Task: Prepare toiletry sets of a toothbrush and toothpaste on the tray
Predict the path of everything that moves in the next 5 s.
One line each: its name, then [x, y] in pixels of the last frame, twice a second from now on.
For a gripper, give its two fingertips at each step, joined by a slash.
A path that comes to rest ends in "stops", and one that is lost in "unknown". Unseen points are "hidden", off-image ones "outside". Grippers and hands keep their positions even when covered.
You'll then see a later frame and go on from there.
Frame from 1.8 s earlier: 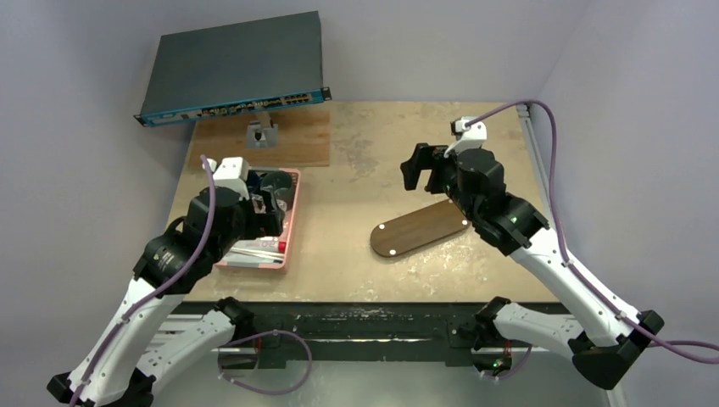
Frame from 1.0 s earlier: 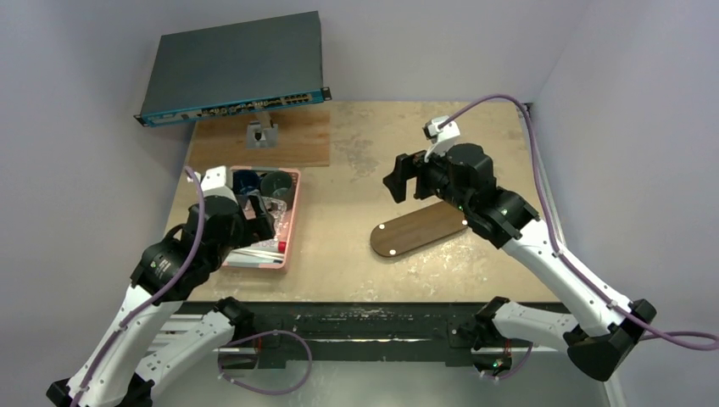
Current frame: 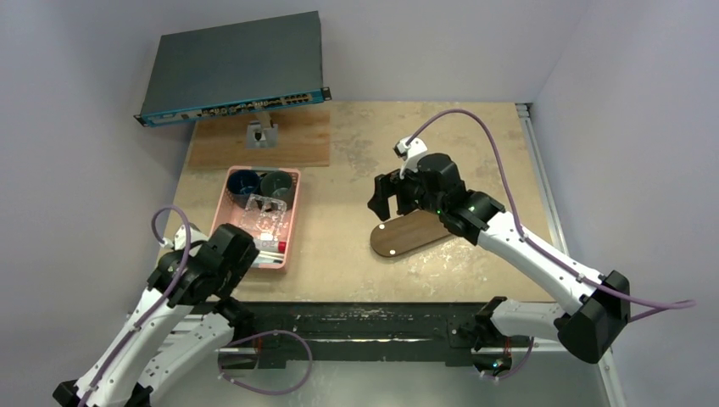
pink plastic basket: [257, 218] [257, 218] [257, 218] [258, 218] [267, 216] [290, 213] [314, 205] [337, 196] [353, 190] [367, 186] [372, 184]
clear plastic holder: [264, 216] [264, 216] [264, 216] [264, 216] [272, 215] [293, 212] [316, 205] [339, 196] [355, 192] [367, 190] [372, 189]
dark grey-green mug: [277, 188] [277, 188] [277, 188] [278, 188] [288, 189] [316, 191] [343, 191] [369, 190] [386, 190] [400, 190] [404, 190]
dark blue mug: [244, 186] [244, 186] [244, 186] [244, 185] [256, 182] [288, 177] [323, 171] [355, 166] [377, 166] [395, 166] [401, 166]
robot's left gripper: [233, 280]/[252, 253] [245, 278]/[258, 256] [248, 272]/[259, 255] [252, 271]/[257, 264] [251, 268]/[257, 261] [261, 259]/[268, 254] [270, 240]/[277, 237] [288, 218]/[295, 216] [311, 203]/[317, 203] [318, 191]/[323, 190] [320, 194]/[324, 194]
robot's right gripper: [370, 203]/[397, 190] [370, 206]/[397, 192] [369, 211]/[395, 197] [366, 213]/[391, 199] [367, 214]/[392, 201] [369, 216]/[394, 202] [372, 213]/[397, 199] [376, 216]/[401, 202] [380, 220]/[405, 206] [382, 222]/[407, 208] [386, 224]/[413, 211]

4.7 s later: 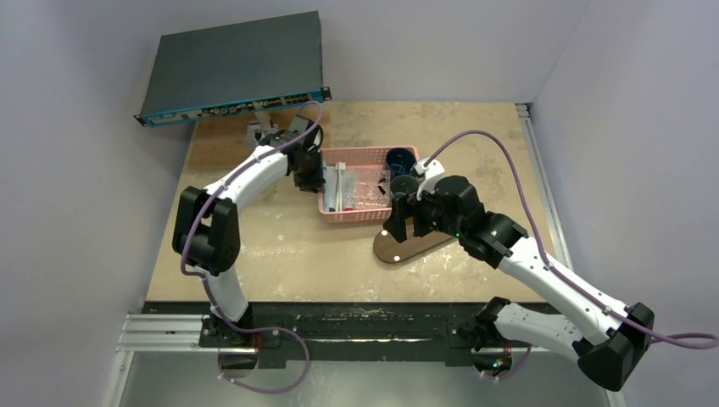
oval wooden tray: [425, 232] [425, 232] [425, 232] [425, 232] [425, 232] [425, 232] [420, 238] [413, 246] [407, 254] [401, 259] [391, 265]
robot's left gripper: [319, 191]/[324, 191] [318, 193]/[329, 192] [309, 186]/[330, 183] [297, 192]/[324, 187] [277, 202]/[312, 201] [280, 223]/[312, 225] stops
robot's right gripper: [385, 224]/[411, 211] [389, 220]/[418, 210] [407, 206]/[439, 202] [447, 176]/[476, 183] [456, 174]/[481, 184] [448, 183]/[473, 191] [446, 194]/[471, 201] [443, 207]/[468, 213] [432, 223]/[458, 228] [428, 233]/[454, 241] [421, 238]/[446, 250]

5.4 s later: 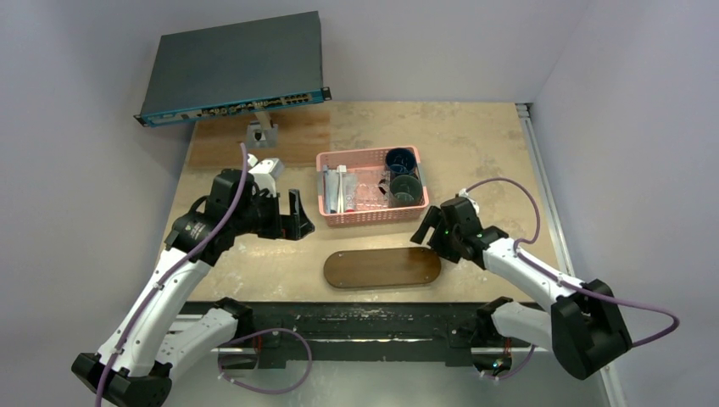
robot's right gripper: [412, 239]/[436, 252] [407, 243]/[432, 256] [414, 219]/[442, 231] [410, 187]/[437, 191] [399, 184]/[414, 182] [392, 188]/[406, 186] [372, 187]/[385, 184] [365, 193]/[378, 191] [364, 189]/[375, 188] [369, 192]/[372, 192] [367, 191]/[368, 191]

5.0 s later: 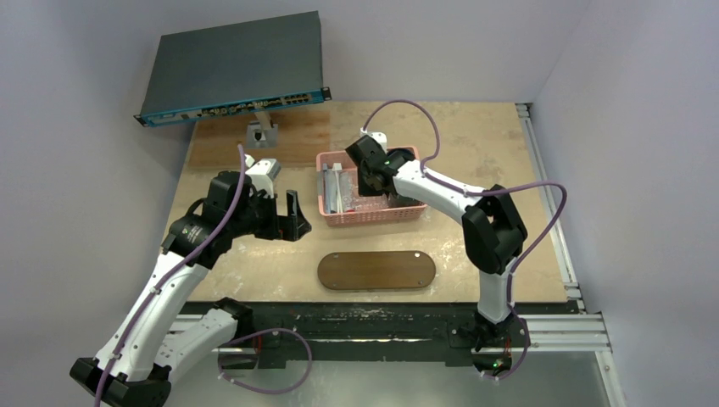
clear plastic holder: [368, 189] [365, 173] [364, 171] [365, 184] [371, 213] [375, 243] [378, 260] stops
robot's left gripper: [278, 223]/[310, 227] [278, 222]/[310, 227] [277, 222]/[309, 226] [272, 221]/[306, 224] [257, 220]/[293, 219] [250, 222]/[287, 219] stops
robot's right gripper: [367, 191]/[368, 191] [363, 174]/[365, 174] [363, 171]/[364, 171] [367, 182]/[368, 182] [376, 216]/[377, 216] [376, 244]/[377, 244] [378, 262]/[379, 262] stops

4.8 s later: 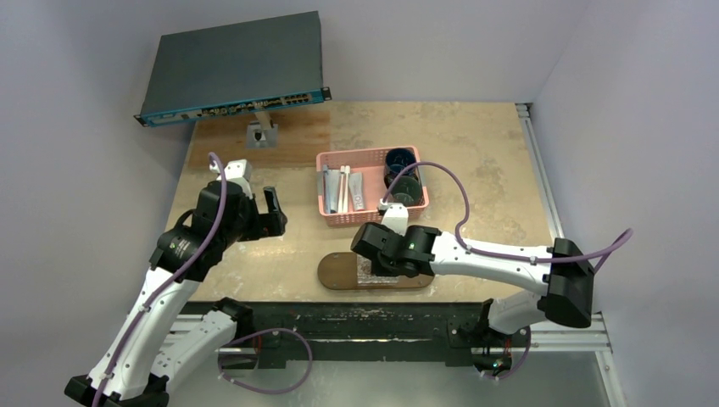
robot's right gripper: [378, 265]/[380, 265] [379, 266]/[381, 266] [378, 267]/[379, 267] [377, 268]/[381, 268] [374, 265]/[385, 265] [377, 243]/[388, 243] [389, 203]/[400, 203] [387, 186]/[397, 185] [389, 184]/[399, 184] [383, 190]/[393, 190] [388, 191]/[389, 191]

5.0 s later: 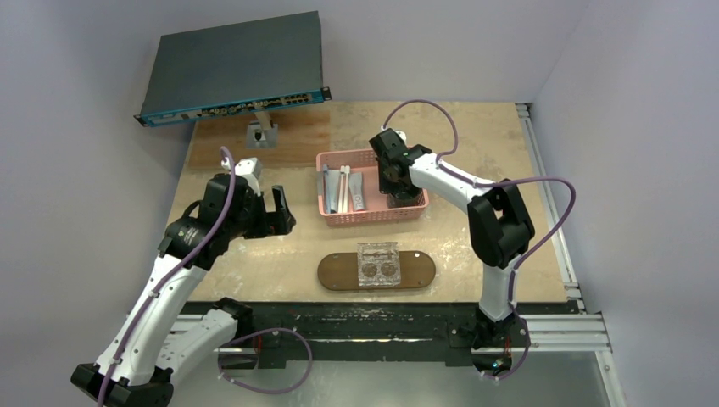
dark grey-green mug: [402, 191] [402, 188] [387, 181] [359, 188] [330, 214] [320, 242] [323, 260] [329, 266] stops
robot's left gripper: [258, 223]/[294, 221] [259, 223]/[294, 221] [258, 223]/[293, 220] [244, 221]/[281, 215] [218, 226]/[256, 211] [191, 236]/[227, 212] stops
robot's right gripper: [388, 191]/[389, 191] [390, 187]/[391, 187] [379, 173]/[381, 172] [350, 184]/[352, 183] [323, 217]/[324, 215] [312, 247]/[313, 245] [310, 264]/[311, 263] [317, 270]/[318, 269] stops

